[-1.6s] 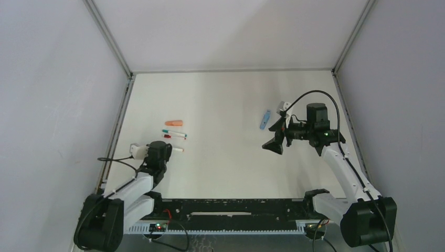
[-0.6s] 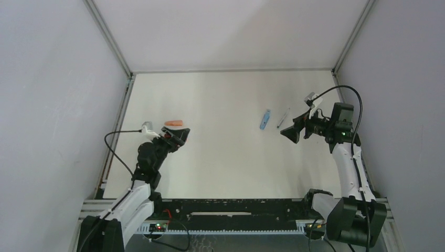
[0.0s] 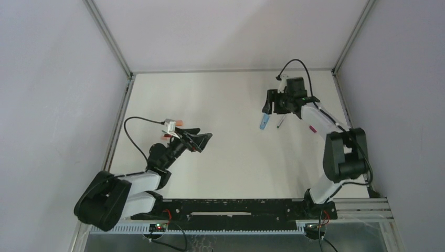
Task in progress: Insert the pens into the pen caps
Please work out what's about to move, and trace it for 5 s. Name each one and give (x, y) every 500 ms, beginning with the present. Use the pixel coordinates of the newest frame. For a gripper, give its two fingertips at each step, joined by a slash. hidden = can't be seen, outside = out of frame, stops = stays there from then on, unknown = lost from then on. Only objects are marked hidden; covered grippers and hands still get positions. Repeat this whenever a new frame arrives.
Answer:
blue highlighter: (265, 120) (265, 120) (265, 120) (266, 121) (266, 122) (268, 118) (265, 116) (264, 115) (262, 116) (261, 125) (259, 140)
robot's left gripper: (200, 129)/(211, 134) (200, 128)/(211, 133) (200, 128)/(211, 133) (201, 127)/(211, 133) (219, 134)/(227, 140) (246, 128)/(255, 135) (258, 122)/(266, 127) (263, 123)/(266, 125) (263, 123)/(264, 124) (259, 131)/(260, 133) (257, 148)/(258, 150)
robot's right gripper: (263, 110)/(275, 110) (265, 108)/(273, 109) (265, 111)/(273, 112) (266, 113)/(269, 113) (264, 115)/(267, 116) (268, 104)/(271, 105) (264, 103)/(267, 103) (263, 103)/(266, 103) (264, 103)/(267, 103) (264, 120)/(272, 108) (264, 139)/(266, 121)

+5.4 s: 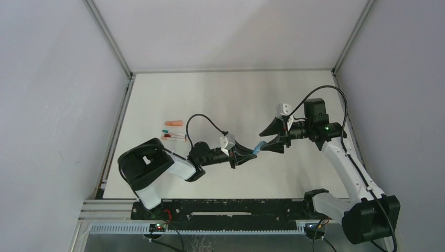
blue highlighter: (259, 148) (258, 148) (250, 155) (249, 149) (239, 139) (213, 129) (187, 133) (180, 139) (172, 144) hidden (175, 145)
robot's left gripper: (256, 154)/(256, 156) (256, 154)/(256, 156) (251, 159)/(251, 161) (248, 154)/(248, 156) (243, 145)/(244, 147) (218, 140)/(219, 140) (192, 140)/(193, 139) (178, 150)/(178, 148) (175, 152)/(177, 149) (177, 152)/(181, 141) (182, 134)/(189, 125)
robot's right gripper: (261, 148)/(260, 135) (260, 147)/(260, 141) (251, 153)/(250, 150) (254, 157)/(251, 143) (263, 152)/(263, 133) (261, 151)/(263, 132) (261, 151)/(262, 131) (261, 151)/(262, 132) (261, 151)/(262, 131) (263, 148)/(265, 129) (272, 140)/(277, 123)

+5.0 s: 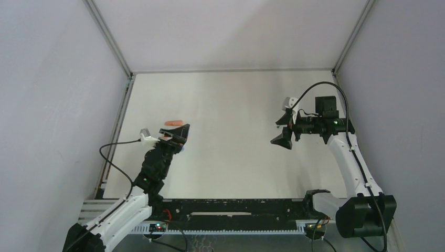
robot's left gripper: (182, 135)/(188, 125) (195, 117)/(208, 109) (193, 122)/(208, 115) (195, 120)/(210, 115) (207, 120)/(222, 123) (202, 120)/(220, 127) stops
robot's right gripper: (271, 140)/(277, 123) (279, 134)/(288, 119) (280, 133)/(288, 119) (280, 133)/(288, 119) (288, 122)/(302, 115) (295, 117)/(305, 117) (296, 122)/(306, 122) (272, 118)/(283, 117) (281, 116)/(287, 116) (280, 121)/(283, 121) (280, 125)/(280, 125)

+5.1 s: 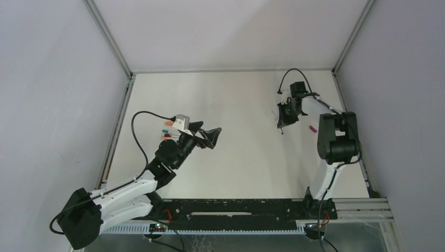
thin uncapped white pen: (277, 123) (267, 121) (259, 121) (256, 123) (251, 129) (237, 139) (234, 143) stops
robot's left gripper: (204, 122)/(220, 128) (232, 131)/(239, 137) (254, 120)/(258, 124) (259, 121)/(259, 122) (251, 128)/(251, 128) (239, 139)/(239, 139) stops
robot's right gripper: (280, 126)/(280, 126) (275, 118)/(275, 118) (262, 126)/(262, 126) (260, 128)/(260, 128) (268, 130)/(273, 117) (292, 129)/(304, 119) (311, 127)/(319, 123) (314, 128)/(320, 125) (304, 123)/(307, 122) (323, 123)/(323, 123) (322, 126)/(322, 126)

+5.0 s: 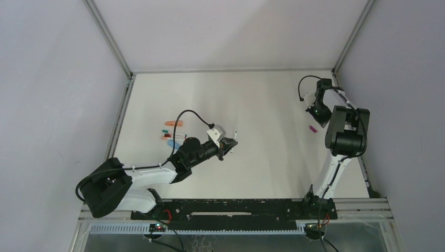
robot's right gripper: (322, 126)/(322, 126) (320, 126)/(320, 126) (316, 126)/(316, 126) (309, 122)/(311, 120) (293, 108)/(302, 104) (296, 106)/(305, 104) (301, 110)/(311, 109) (308, 114)/(315, 117) (308, 120)/(315, 124) (309, 120)/(317, 126) (311, 121)/(317, 121)

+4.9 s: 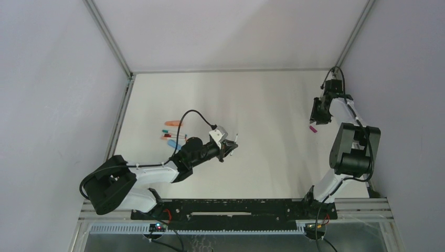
thin uncapped white pen: (234, 144) (241, 146) (247, 149) (256, 144) (276, 129) (314, 118) (319, 117) (314, 118) (311, 120) (305, 122) (303, 125)
magenta pen cap: (313, 129) (313, 129) hidden hidden (313, 129) (313, 129) (313, 129) (313, 129) (310, 130) (306, 134) (305, 137)
robot's left gripper: (237, 144)/(237, 144) (240, 146)/(240, 147) (251, 149)/(251, 149) (253, 149)/(253, 149) (246, 143)/(250, 151) (235, 140)/(240, 148) stops
robot's right gripper: (311, 121)/(316, 123) (283, 125)/(292, 117) (254, 144)/(256, 132) (247, 143)/(247, 141) (261, 129)/(261, 129) (312, 109)/(312, 109) (316, 111)/(316, 111) (312, 112)/(312, 112) (309, 113)/(309, 113) (302, 116)/(302, 116) (301, 119)/(301, 119)

